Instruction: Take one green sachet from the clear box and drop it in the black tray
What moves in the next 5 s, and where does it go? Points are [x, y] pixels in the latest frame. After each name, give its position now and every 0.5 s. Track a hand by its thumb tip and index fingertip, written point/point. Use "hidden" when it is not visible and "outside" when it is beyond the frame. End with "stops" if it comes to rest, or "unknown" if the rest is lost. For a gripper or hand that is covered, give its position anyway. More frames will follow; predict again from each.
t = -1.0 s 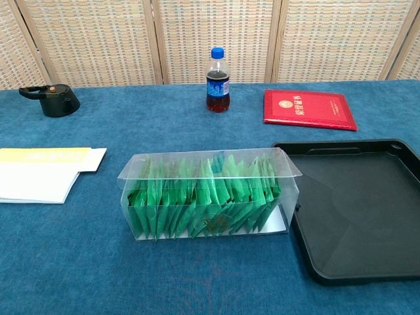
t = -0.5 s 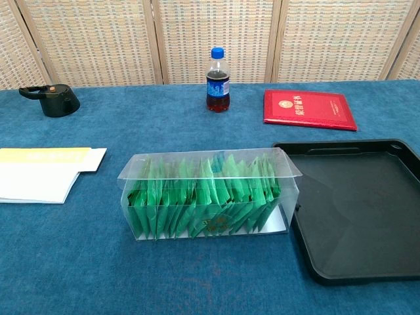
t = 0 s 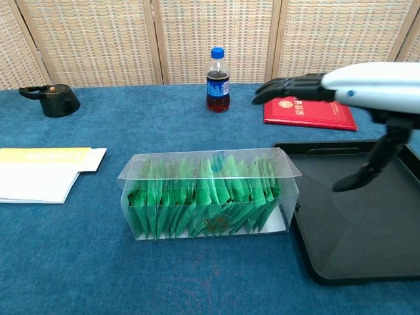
clear plastic box with hinged lid: [209, 194] [209, 194] [207, 192] [205, 177] [205, 172] [205, 176] stops
five-fingered robot hand: [334, 188]/[254, 102] [279, 192]/[213, 130] [236, 174]/[202, 146] [204, 125]/[187, 113] [190, 98]/[179, 88] [194, 105]/[180, 96] [229, 145]/[209, 137] [267, 171]/[244, 162] [276, 179]/[257, 171] [275, 184]/[259, 177] [272, 186]/[257, 179]

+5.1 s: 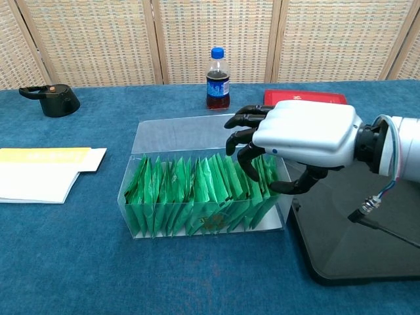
green sachet: [265, 189] [267, 189] [267, 189] [267, 189] [266, 187] [264, 171] [263, 141] [270, 104] [342, 92] [367, 130] [367, 169]
five-fingered robot hand: [271, 186]/[257, 180] [274, 185]/[265, 179] [276, 184]/[270, 181] [276, 184]/[272, 182] [273, 183]/[270, 180] [271, 165]/[270, 160] [274, 127]/[273, 121] [297, 85]/[300, 79] [368, 75]/[372, 68] [397, 117]/[398, 111] outside

